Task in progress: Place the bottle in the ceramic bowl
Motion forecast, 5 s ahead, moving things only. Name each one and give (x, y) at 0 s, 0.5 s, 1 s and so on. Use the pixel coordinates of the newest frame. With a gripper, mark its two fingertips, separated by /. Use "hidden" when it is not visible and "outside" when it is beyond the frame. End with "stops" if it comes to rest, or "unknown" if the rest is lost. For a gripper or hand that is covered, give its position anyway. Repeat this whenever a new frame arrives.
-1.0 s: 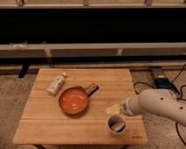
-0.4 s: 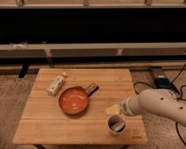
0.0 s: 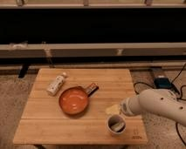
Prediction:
robot's right gripper: (106, 111)/(125, 107) (106, 111)/(125, 107) (106, 111)/(125, 107) (106, 111)/(125, 107) (106, 111)/(125, 107) (104, 108)/(123, 104) (88, 99)/(106, 91) (73, 91)/(90, 83) (57, 86)/(74, 77) (51, 84)/(67, 76) (51, 83)/(68, 77)

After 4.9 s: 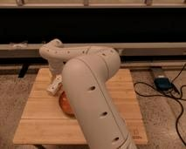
small white bottle: (57, 85) (57, 85) (57, 85) hidden hidden (57, 85) (57, 85) (57, 84) (57, 82) (60, 85) (64, 94)
robot's right gripper: (51, 84)/(68, 76) (51, 82)/(69, 77) (47, 81)/(65, 77) (47, 83)/(64, 80) (47, 86)/(65, 82) (47, 87)/(64, 84) (51, 89)/(62, 86) (54, 86)/(56, 86) (52, 81)/(54, 81) (57, 87)/(62, 86) (53, 100)/(71, 95)

